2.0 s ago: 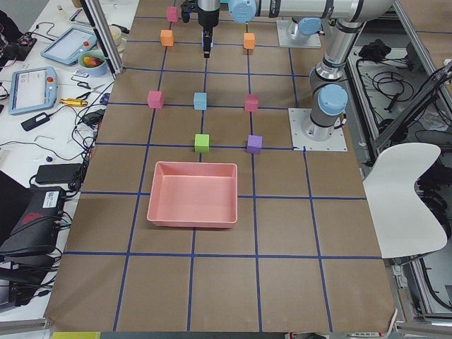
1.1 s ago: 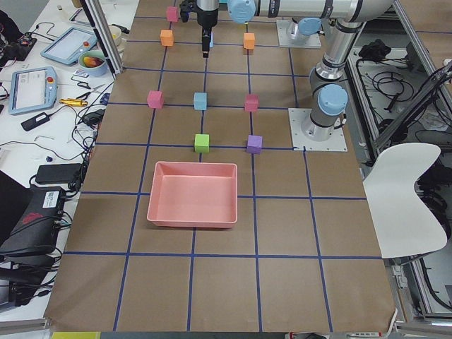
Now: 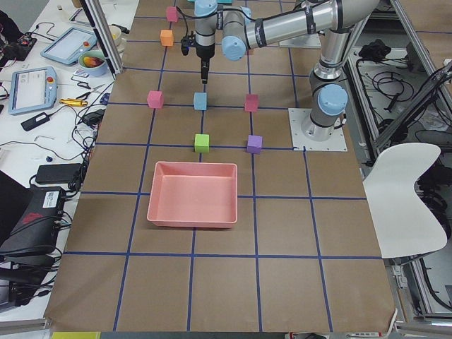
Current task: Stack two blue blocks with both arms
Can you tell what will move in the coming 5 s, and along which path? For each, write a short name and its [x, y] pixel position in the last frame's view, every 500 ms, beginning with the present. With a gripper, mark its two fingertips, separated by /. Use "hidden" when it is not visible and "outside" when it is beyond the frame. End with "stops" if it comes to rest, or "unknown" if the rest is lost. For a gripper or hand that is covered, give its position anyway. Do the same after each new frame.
light blue block: [201, 101] [201, 101] [201, 101] [200, 101] [200, 100] [199, 100] [199, 95] [198, 92] [198, 90] [198, 82] [200, 75]
light blue block: hidden hidden hidden [208, 40] [208, 40] [208, 40] hidden [208, 59] [206, 64] [203, 69] [203, 69]
robot's left gripper: [205, 84]/[206, 70] [202, 97]/[203, 84] [201, 105]/[202, 92] [200, 108]/[201, 97] [199, 107]/[199, 100] [198, 105]/[198, 98] [197, 101]/[198, 93] [197, 98]/[198, 90] [196, 95]/[197, 88] [196, 90]/[197, 82] [198, 85]/[199, 77]
robot's right gripper: outside [218, 8]/outside [213, 25]/[213, 15] [207, 38]/[208, 28] [208, 43]/[208, 33] [208, 43]/[208, 37] [205, 44]/[207, 38] [209, 56]/[211, 50] [206, 67]/[207, 61] [205, 73]/[206, 67] [203, 68]/[205, 58]

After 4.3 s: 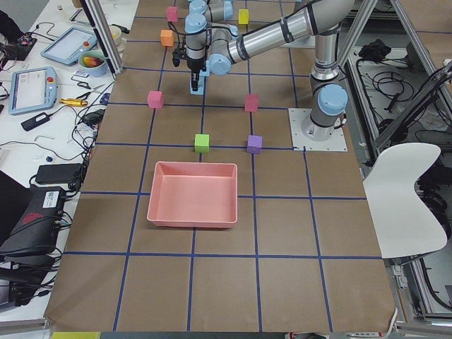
light blue block: [197, 85] [199, 78] [201, 71] [202, 65] [204, 61] stops
robot's left gripper: [195, 92]/[196, 84] [197, 87]/[198, 80] [201, 82]/[201, 74] [201, 69]/[201, 61] [206, 64]/[205, 57] [206, 63]/[205, 57] [203, 63]/[203, 56] [203, 63]/[203, 56] [202, 64]/[202, 57] [202, 64]/[202, 58] [201, 64]/[201, 52]
robot's right gripper: [205, 72]/[206, 66] [204, 72]/[206, 62] [201, 53]/[204, 43] [201, 19]/[206, 10] [207, 4]/outside outside stops

